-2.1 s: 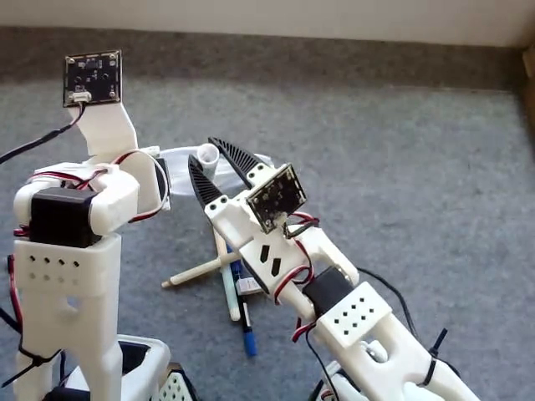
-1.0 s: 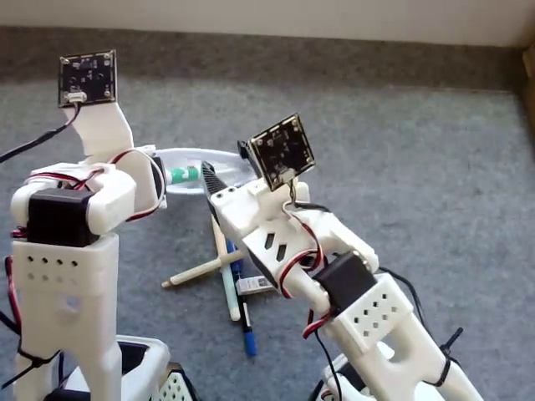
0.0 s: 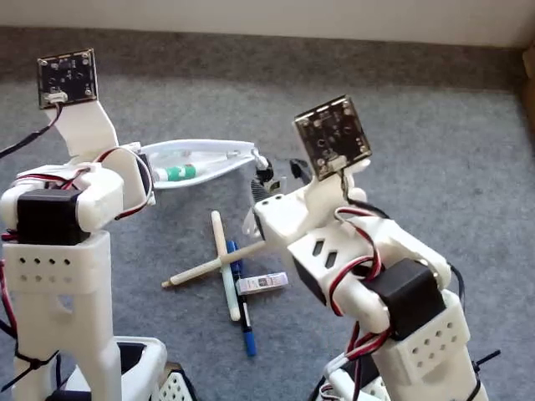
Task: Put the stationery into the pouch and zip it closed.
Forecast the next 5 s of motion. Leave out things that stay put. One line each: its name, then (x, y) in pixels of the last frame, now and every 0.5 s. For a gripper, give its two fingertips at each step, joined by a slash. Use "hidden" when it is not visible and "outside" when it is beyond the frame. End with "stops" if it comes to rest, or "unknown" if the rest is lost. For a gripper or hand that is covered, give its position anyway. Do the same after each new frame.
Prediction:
white mesh zipper pouch: (194, 164) (170, 166) (146, 169) (127, 170) stops
green and white glue stick: (180, 173) (156, 174) (133, 175) (114, 176) stops
cream pen with gold tip: (215, 264) (215, 264) (215, 264) (215, 264) (214, 265) (212, 264) (212, 262) (217, 272) (226, 272) (234, 271) (238, 271)
left gripper: (137, 170)/(143, 168) (114, 175)/(120, 173) (91, 181)/(96, 178) (72, 185)/(78, 182) stops
right gripper: (255, 180)/(292, 160) (253, 206)/(288, 190) (251, 232)/(284, 220) (249, 253)/(280, 244) (246, 255)/(273, 246) (244, 253)/(266, 244) (243, 256)/(264, 248) (244, 257)/(262, 250) (243, 249)/(262, 242) (243, 239)/(263, 234) (250, 236)/(267, 232)

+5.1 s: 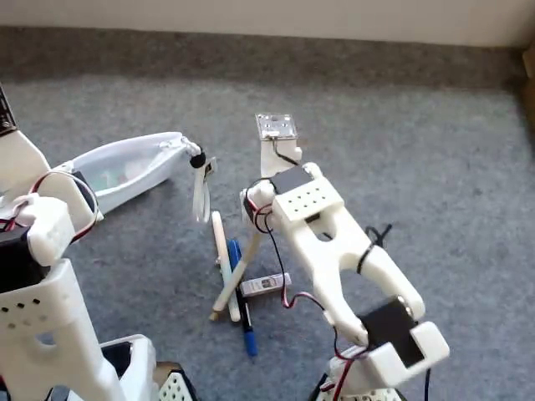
white mesh zipper pouch: (127, 170) (126, 171) (119, 169) (110, 166) (100, 165) (100, 165) (100, 165) (107, 165) (109, 165) (133, 166) (162, 167)
green and white glue stick: (114, 176) (113, 177) (108, 181) (104, 186) (102, 191) (102, 191) (102, 191) (103, 188) (104, 187) (124, 182) (149, 176)
cream pen with gold tip: (239, 271) (211, 246) (199, 233) (192, 225) (193, 225) (194, 228) (196, 231) (192, 216) (203, 219) (218, 217) (232, 214)
left gripper: (72, 185)/(78, 182) (72, 187)/(78, 184) (62, 185)/(68, 181) (52, 183)/(58, 180) (42, 183)/(48, 180) (42, 183)/(48, 180) (42, 183)/(48, 180) (53, 182)/(59, 178) (56, 181)/(62, 178) (78, 179)/(84, 176) (106, 177)/(112, 174)
right gripper: (252, 236)/(267, 232) (244, 226)/(266, 222) (235, 218)/(260, 216) (224, 210)/(251, 210) (213, 204)/(240, 204) (211, 200)/(236, 200) (213, 193)/(226, 195) (207, 173)/(217, 175) (216, 172)/(226, 173) (233, 168)/(243, 168) (250, 161)/(260, 161)

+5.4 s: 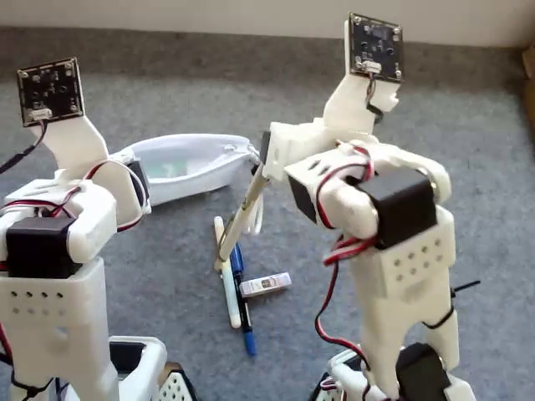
white mesh zipper pouch: (186, 167) (186, 167) (186, 167) (186, 167) (185, 167) (184, 167) (183, 168) (174, 165) (151, 163) (133, 162) (128, 162)
green and white glue stick: (170, 170) (170, 170) (170, 170) (170, 170) (170, 171) (169, 171) (168, 172) (160, 172) (141, 175) (125, 178) (120, 179)
cream pen with gold tip: (244, 211) (232, 119) (211, 104) (202, 121) (195, 135) hidden hidden (171, 173) (157, 174) hidden hidden
left gripper: (128, 175)/(134, 173) (128, 175)/(134, 173) (128, 175)/(134, 173) (127, 175)/(133, 173) (127, 175)/(133, 173) (126, 175)/(132, 173) (126, 175)/(131, 173) (113, 174)/(119, 172) (89, 175)/(95, 172) (71, 178)/(77, 175) (66, 180)/(72, 176)
right gripper: (263, 155)/(273, 155) (257, 49)/(272, 49) (224, 37)/(241, 33) (200, 69)/(215, 61) (181, 100)/(196, 90) (186, 128)/(201, 116) (190, 155)/(206, 143) (206, 179)/(225, 161) (238, 214)/(259, 194) (255, 261)/(275, 242) (256, 288)/(272, 266)

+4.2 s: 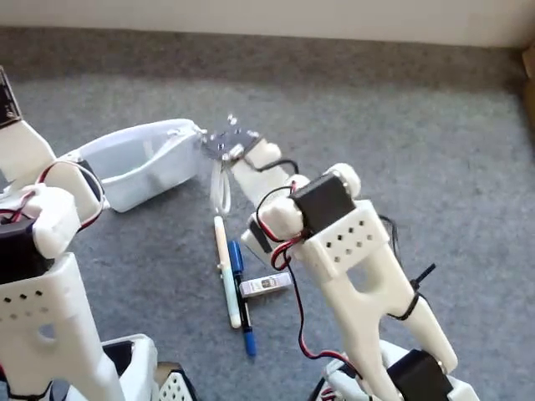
white mesh zipper pouch: (140, 163) (128, 162) (128, 162) (127, 162) (126, 163) (146, 165) (171, 164) (181, 163) stops
green and white glue stick: (131, 177) (120, 179) (120, 179) (120, 179) (120, 179) (135, 173) (154, 166) (162, 164) stops
cream pen with gold tip: (148, 175) hidden hidden hidden hidden hidden (182, 170) (187, 170) stops
small lilac eraser: (265, 285) (265, 285) hidden hidden hidden hidden (248, 219) (245, 198) (201, 166) hidden hidden
left gripper: (79, 175)/(84, 172) (66, 180)/(72, 176) (66, 180)/(72, 176) (66, 180)/(72, 177) (65, 181)/(71, 178) (87, 180)/(93, 177) (116, 179)/(122, 176) (126, 177)/(132, 175) stops
right gripper: (252, 231)/(274, 212) (257, 281)/(276, 261) (256, 293)/(270, 269) (256, 296)/(265, 274) (256, 293)/(262, 277) (236, 272)/(247, 260) (235, 230)/(254, 218) (229, 199)/(252, 188) (181, 162)/(208, 149) (173, 158)/(198, 143) (176, 159)/(198, 144)

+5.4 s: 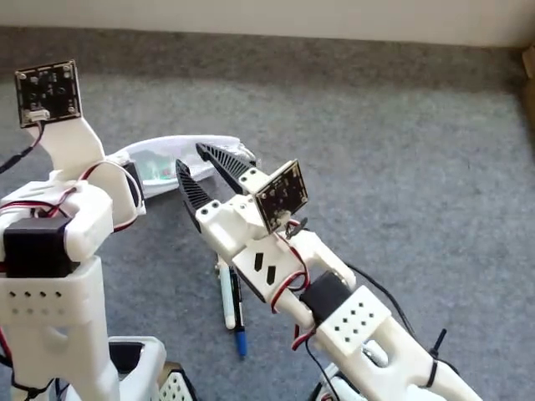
white mesh zipper pouch: (181, 165) (168, 165) (153, 167) (146, 167) stops
green and white glue stick: (162, 167) (152, 168) (142, 171) (138, 171) stops
blue and black marker: (237, 298) (237, 298) (237, 298) (237, 298) (237, 298) (235, 298) (239, 299) (253, 308) (247, 294) (233, 262) (214, 218)
left gripper: (125, 176)/(131, 174) (111, 175)/(117, 172) (98, 179)/(104, 176) (90, 181)/(96, 177) (82, 181)/(88, 178) (82, 183)/(88, 180) stops
right gripper: (178, 160)/(198, 145) (210, 208)/(229, 193) (225, 243)/(245, 230) (228, 261)/(249, 250) (227, 270)/(247, 261) (225, 269)/(243, 261) (227, 268)/(238, 264) (234, 274)/(245, 269) (229, 257)/(240, 253) (222, 228)/(234, 223) (214, 192)/(226, 186)

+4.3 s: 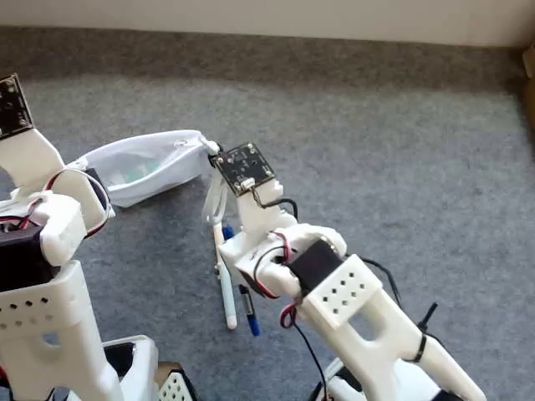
blue and black marker: (241, 280) (222, 236) (203, 191) (184, 147) (176, 140) (168, 133) (161, 137) (154, 158) (149, 175) stops
right gripper: (226, 243)/(237, 238) (218, 207)/(229, 201) (210, 170)/(222, 163) (201, 134)/(214, 126) (187, 125)/(199, 118) (172, 117)/(184, 110) (159, 125)/(172, 114) (150, 157)/(164, 137) (147, 189)/(163, 162) (173, 220)/(191, 196) (199, 251)/(219, 231)

